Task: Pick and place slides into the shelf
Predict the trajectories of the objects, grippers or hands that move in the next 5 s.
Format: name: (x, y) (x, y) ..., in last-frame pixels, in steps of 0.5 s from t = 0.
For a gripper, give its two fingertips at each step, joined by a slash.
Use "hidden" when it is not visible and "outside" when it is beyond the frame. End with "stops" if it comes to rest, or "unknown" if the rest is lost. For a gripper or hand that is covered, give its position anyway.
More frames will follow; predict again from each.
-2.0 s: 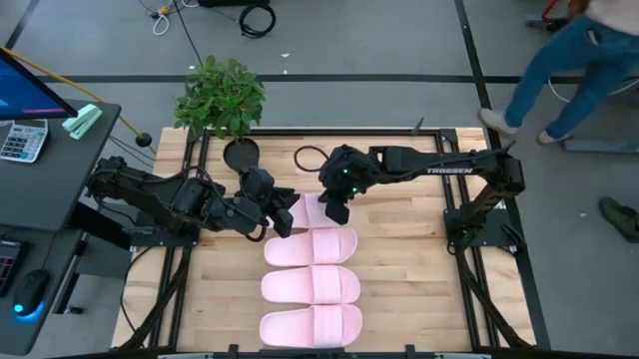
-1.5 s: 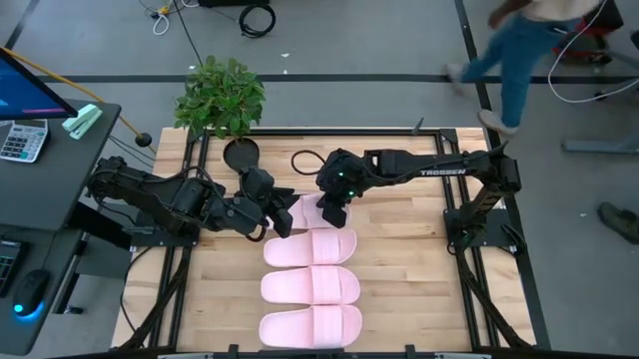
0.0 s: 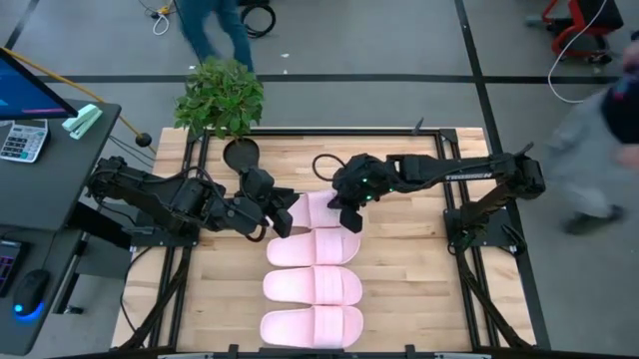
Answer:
robot's right gripper: (328, 206)/(328, 206) (324, 185)/(324, 185) (320, 197)/(320, 197) (321, 203)/(321, 203) (323, 208)/(323, 208) (327, 212)/(327, 212) (329, 213)/(329, 213) (334, 215)/(334, 215) (330, 209)/(331, 205) (335, 209)/(337, 204) (336, 208)/(339, 201)

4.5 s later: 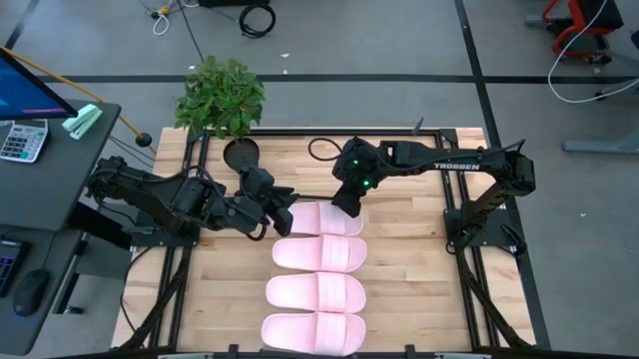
robot's left gripper: (294, 190)/(299, 195) (294, 190)/(299, 195) (294, 189)/(299, 194) (294, 190)/(300, 195) (312, 201)/(314, 205) (331, 213)/(331, 214) (328, 222)/(328, 222) (322, 227)/(322, 227) (286, 213)/(286, 213) (254, 209)/(254, 209) (242, 208)/(242, 208)
robot's right gripper: (335, 209)/(337, 204) (336, 208)/(339, 201) (342, 216)/(343, 212) (369, 200)/(370, 195) (393, 225)/(393, 219) (407, 223)/(407, 222) (416, 217)/(416, 217) (416, 214)/(416, 214) (426, 203)/(426, 202) (426, 191)/(426, 191) (427, 183)/(427, 183)

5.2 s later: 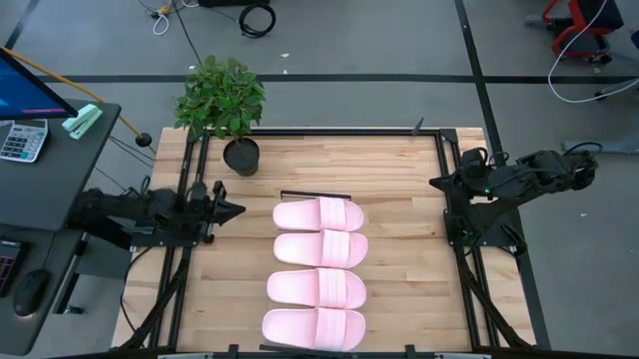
robot's right gripper: (429, 183)/(429, 183) (430, 184)/(430, 184) (433, 181)/(433, 181) (441, 174)/(441, 174) (428, 180)/(428, 180) (418, 191)/(418, 191) (409, 190)/(409, 190) (405, 189)/(405, 189) (408, 186)/(408, 186) (408, 196)/(408, 196) (399, 213)/(399, 213)

